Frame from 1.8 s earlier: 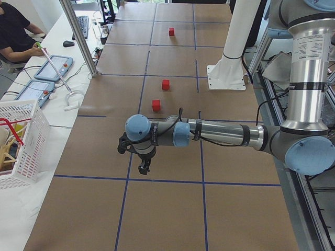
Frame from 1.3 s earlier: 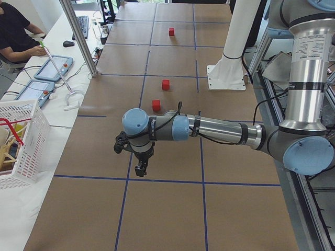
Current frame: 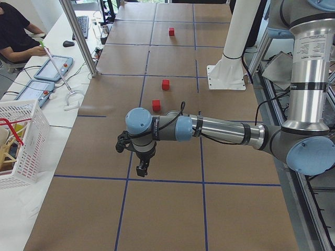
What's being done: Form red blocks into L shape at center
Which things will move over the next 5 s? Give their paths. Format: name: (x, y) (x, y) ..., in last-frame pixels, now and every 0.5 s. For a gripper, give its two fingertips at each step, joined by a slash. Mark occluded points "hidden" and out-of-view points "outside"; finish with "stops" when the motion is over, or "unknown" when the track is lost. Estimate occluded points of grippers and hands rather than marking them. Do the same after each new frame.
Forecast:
red cube: (172, 32) (172, 32) (172, 32) (172, 32) (172, 32) (172, 32) (172, 32) (173, 41) (176, 53) (178, 65) (177, 71)
robot's right gripper: (184, 1)/outside (184, 1)/outside (180, 5)/(178, 2) (176, 19)/(176, 15) (174, 31)/(174, 27) (173, 33)/(173, 29) (173, 34)/(173, 30) (173, 35)/(173, 32) (174, 49)/(175, 47) (177, 66)/(179, 63) (176, 75)/(178, 72)

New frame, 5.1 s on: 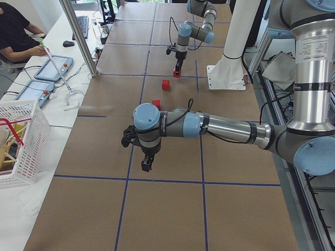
robot's left gripper: (149, 167)/(156, 150) (149, 167)/(156, 149) (150, 167)/(157, 149) (149, 167)/(157, 149) (149, 164)/(156, 146) (148, 144)/(155, 128) (156, 111)/(160, 97) (168, 90)/(171, 78) (171, 86)/(173, 77) (168, 86)/(170, 77) (165, 88)/(167, 80)
robot's right gripper: (176, 76)/(178, 72) (177, 76)/(178, 72) (177, 77)/(178, 73) (177, 77)/(178, 71) (177, 69)/(179, 63) (179, 52)/(180, 46) (181, 38)/(181, 32) (181, 33)/(182, 28) stops

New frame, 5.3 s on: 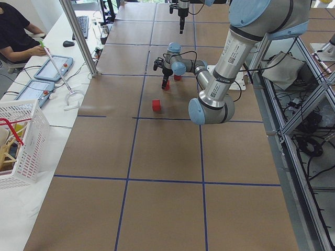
red cube: (165, 85) (168, 81) (170, 77) (172, 74) stops
robot's left gripper: (163, 88)/(165, 81) (162, 83)/(163, 78) (165, 76)/(166, 71) (170, 76)/(170, 72) (170, 77)/(170, 72) (170, 78)/(171, 71) (167, 71)/(168, 62) (155, 78)/(156, 69) (146, 96)/(148, 86) (150, 106)/(150, 96) (153, 108)/(152, 98)

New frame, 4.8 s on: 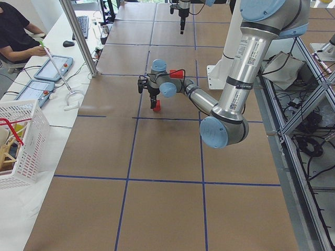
red cube: (156, 106) (156, 106) (156, 106) (156, 105) (161, 94) (167, 83) (170, 79) stops
robot's left gripper: (152, 108)/(151, 98) (154, 108)/(153, 97) (155, 108)/(154, 100) (155, 108)/(154, 102) (158, 97)/(154, 92) (172, 85)/(165, 82) (175, 80)/(168, 79) stops

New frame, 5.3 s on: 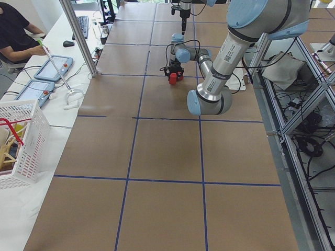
robot's left gripper: (176, 81)/(169, 80) (179, 78)/(167, 77) (174, 70)/(162, 69) (173, 71)/(161, 66) (168, 79)/(159, 71) (158, 96)/(154, 86) (144, 120)/(145, 108) (131, 142)/(136, 127) (130, 160)/(135, 143) (131, 168)/(138, 150) (136, 172)/(141, 154)
robot's right gripper: (183, 36)/(183, 30) (183, 36)/(183, 30) (183, 36)/(184, 30) (183, 35)/(184, 29) (179, 26)/(181, 21) (175, 17)/(177, 12) (175, 8)/(177, 3) outside outside stops

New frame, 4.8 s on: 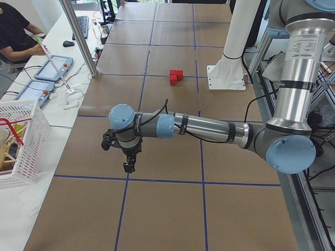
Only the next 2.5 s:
robot's left gripper: (133, 169)/(139, 152) (140, 175)/(145, 157) (145, 173)/(147, 154) stops

